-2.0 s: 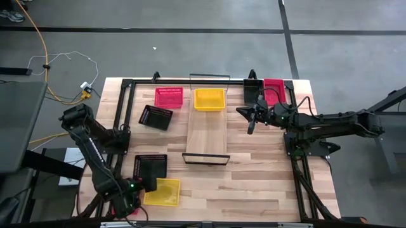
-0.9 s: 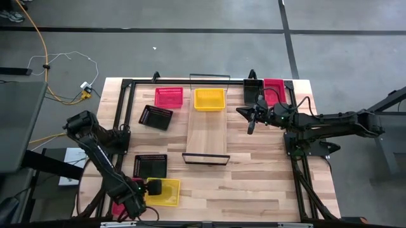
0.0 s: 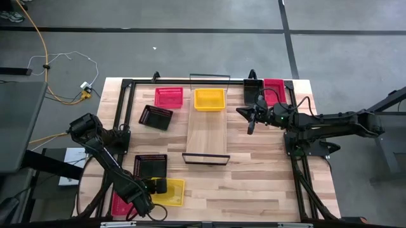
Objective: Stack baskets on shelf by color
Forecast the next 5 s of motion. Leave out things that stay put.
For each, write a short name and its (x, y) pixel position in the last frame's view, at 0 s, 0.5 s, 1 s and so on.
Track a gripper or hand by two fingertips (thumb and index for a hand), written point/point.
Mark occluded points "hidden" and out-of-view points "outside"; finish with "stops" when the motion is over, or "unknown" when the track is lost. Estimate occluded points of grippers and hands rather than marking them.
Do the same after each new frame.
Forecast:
yellow basket: (167, 192) (179, 189) (194, 159) (202, 110) (207, 102) (210, 98) stops
human hand: outside outside outside outside (160, 224)/(171, 218) (159, 224)/(169, 217) (156, 225)/(164, 217) (153, 227)/(160, 218) outside outside outside
robot's left gripper: (153, 187)/(152, 187) (162, 189)/(162, 189) (182, 159)/(182, 159) (186, 100)/(186, 100) (195, 94)/(195, 94) (197, 94)/(197, 94) (199, 95)/(195, 96) (196, 86)/(191, 88) (196, 91)/(196, 92) (196, 117)/(196, 117) (198, 112)/(198, 112)

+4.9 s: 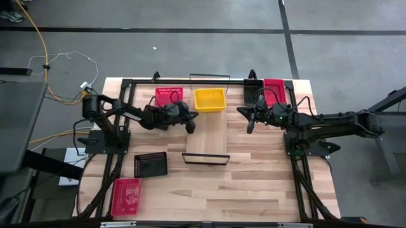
black basket: (254, 92) (254, 92) (254, 92) (254, 92) (254, 92) (254, 92) (254, 92) (254, 93) (254, 94) (255, 96) (254, 108)
robot's left gripper: (198, 114)/(198, 114) (197, 108)/(197, 108) (197, 112)/(197, 112) (183, 112)/(183, 112) (181, 118)/(181, 118) (181, 119)/(181, 119) stops
robot's right gripper: (237, 109)/(237, 109) (237, 109)/(237, 109) (237, 109)/(237, 109) (237, 108)/(237, 108) (249, 105)/(254, 101) (252, 78)/(258, 75) (250, 79)/(254, 74) (251, 84)/(253, 78) (251, 86)/(252, 82) (255, 83)/(255, 83) (262, 98)/(262, 98)

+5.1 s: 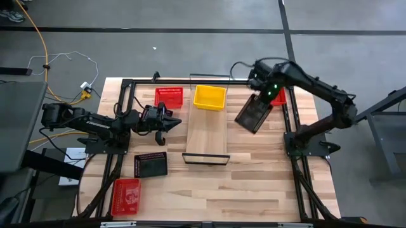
black basket: (254, 114) (227, 125) (217, 125) (215, 123) (213, 122) stops
robot's right gripper: (261, 104)/(261, 104) (236, 120)/(236, 120) (227, 124)/(227, 124) (228, 120)/(228, 120) (226, 119)/(227, 119) (221, 117)/(226, 115) (230, 126)/(235, 121) (240, 127)/(241, 125) (250, 128)/(250, 128) (247, 130)/(247, 130) (242, 138)/(242, 138)

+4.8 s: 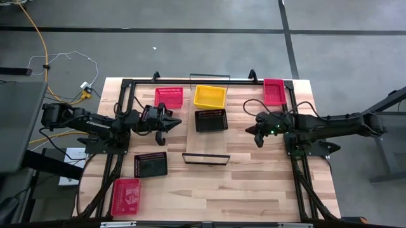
robot's left gripper: (181, 122)/(181, 122) (183, 122)/(183, 122) (187, 121)/(187, 121) (191, 122)/(191, 122) (190, 120)/(190, 120) (190, 120)/(190, 120) (183, 119)/(183, 119) (176, 117)/(176, 117) (176, 117)/(176, 117) (176, 103)/(179, 108) (153, 106)/(161, 110)
robot's right gripper: (245, 132)/(245, 132) (233, 138)/(233, 138) (227, 128)/(227, 128) (224, 129)/(224, 129) (223, 128)/(223, 128) (223, 127)/(223, 127) (237, 119)/(237, 119) (240, 118)/(240, 118) stops

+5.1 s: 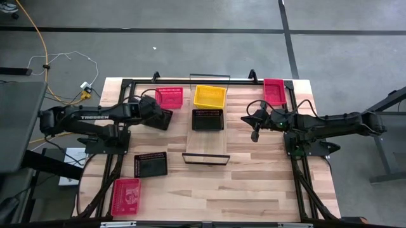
black basket: (156, 118) (156, 118) (157, 118) (160, 118) (170, 115) (191, 119) (202, 120) (206, 121) stops
robot's left gripper: (150, 105)/(158, 109) (140, 106)/(149, 108) (143, 110)/(150, 112) (149, 110)/(149, 111) (158, 101)/(158, 102) (181, 111)/(181, 111) (187, 113)/(187, 113) (192, 113)/(192, 113) (191, 115)/(191, 115) (190, 115)/(192, 116) (187, 109)/(192, 112)

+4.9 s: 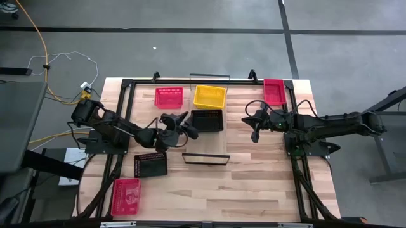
robot's left gripper: (188, 112)/(193, 114) (183, 120)/(184, 125) (165, 144)/(166, 148) (152, 157)/(155, 160) (132, 165)/(135, 166) (130, 163)/(134, 165) (135, 162)/(139, 164) (137, 160)/(141, 162) (140, 162)/(144, 163) (143, 160)/(145, 162) (145, 146)/(145, 146)

